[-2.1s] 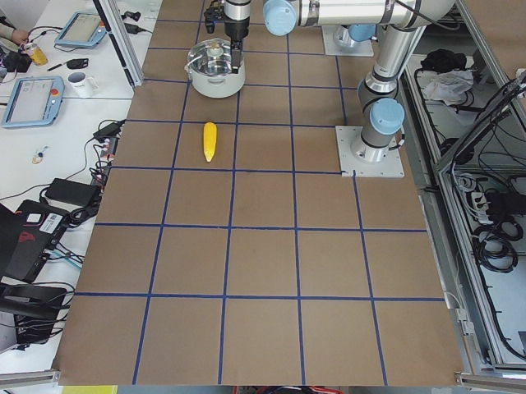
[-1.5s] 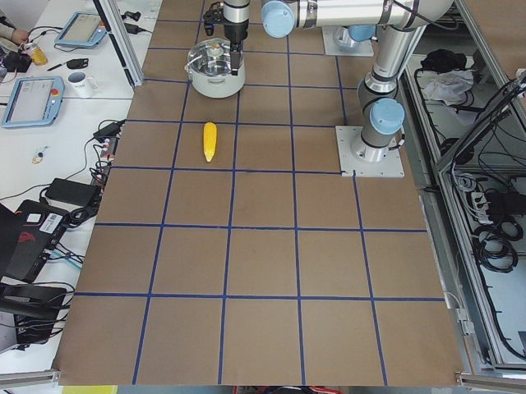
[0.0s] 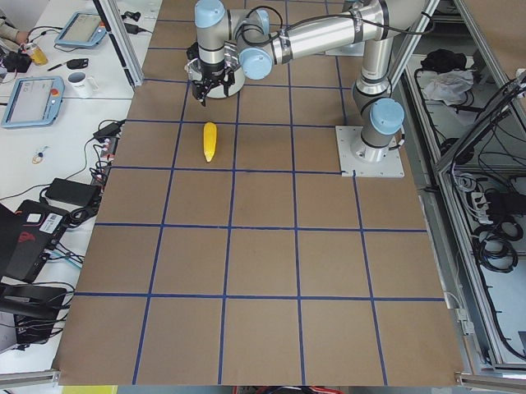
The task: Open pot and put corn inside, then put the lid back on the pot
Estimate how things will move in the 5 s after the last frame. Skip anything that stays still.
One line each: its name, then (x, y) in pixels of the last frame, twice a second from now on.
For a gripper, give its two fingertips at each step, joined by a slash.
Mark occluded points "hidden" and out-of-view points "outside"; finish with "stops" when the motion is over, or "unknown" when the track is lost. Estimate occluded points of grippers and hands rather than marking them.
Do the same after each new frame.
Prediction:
yellow corn cob: (210, 141) (210, 141) (210, 141) (210, 141) (210, 141) (210, 141) (209, 142) (208, 142) (207, 127) (205, 95) (207, 72)
robot's left gripper: (205, 106)/(226, 97) (199, 120)/(221, 113) (199, 130)/(221, 123) (204, 137)/(224, 131) (206, 143)/(226, 136) (204, 144)/(224, 138) (202, 146)/(222, 141) (205, 147)/(218, 143) (203, 143)/(213, 141) (198, 105)/(207, 105) (206, 66)/(214, 66)
robot's right gripper: outside outside (217, 12)/(219, 0) (211, 46)/(215, 35) (212, 53)/(215, 41) (212, 55)/(215, 44) (213, 54)/(214, 47) (211, 52)/(213, 45) (214, 36)/(215, 30) (228, 5)/outside outside

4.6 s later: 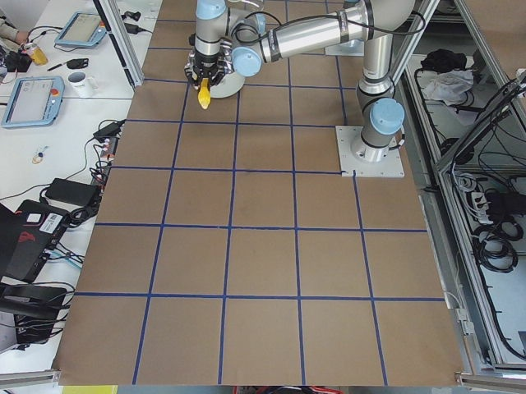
yellow corn cob: (205, 89) (208, 68) (211, 50) (212, 54) (214, 58) (215, 62) stops
robot's left gripper: (199, 96)/(208, 96) (207, 61)/(214, 61) (208, 52)/(214, 51) (213, 60)/(219, 58) (214, 63)/(220, 61) (211, 62)/(224, 59) (209, 58)/(226, 52) (205, 70)/(222, 60) (208, 80)/(218, 66) (226, 76)/(228, 61) (234, 76)/(235, 60)
robot's right gripper: (231, 0)/outside outside outside outside outside outside outside outside (228, 2)/outside (217, 33)/(217, 27) (213, 49)/(214, 43)

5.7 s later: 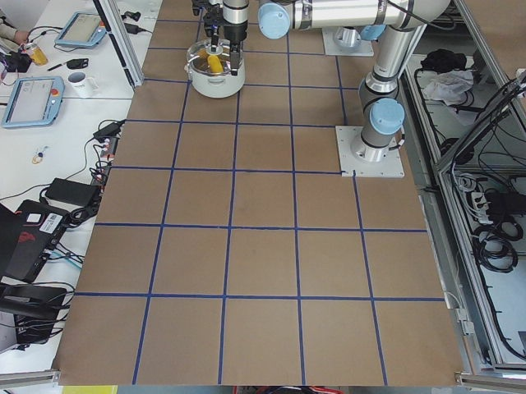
robot's right gripper: (213, 53)/(213, 46) (213, 53)/(213, 47) (213, 53)/(213, 47) (213, 54)/(214, 48) (213, 55)/(213, 48) (212, 55)/(212, 48) (213, 55)/(213, 48) (213, 56)/(213, 48) (212, 47)/(213, 36) (227, 10)/outside outside

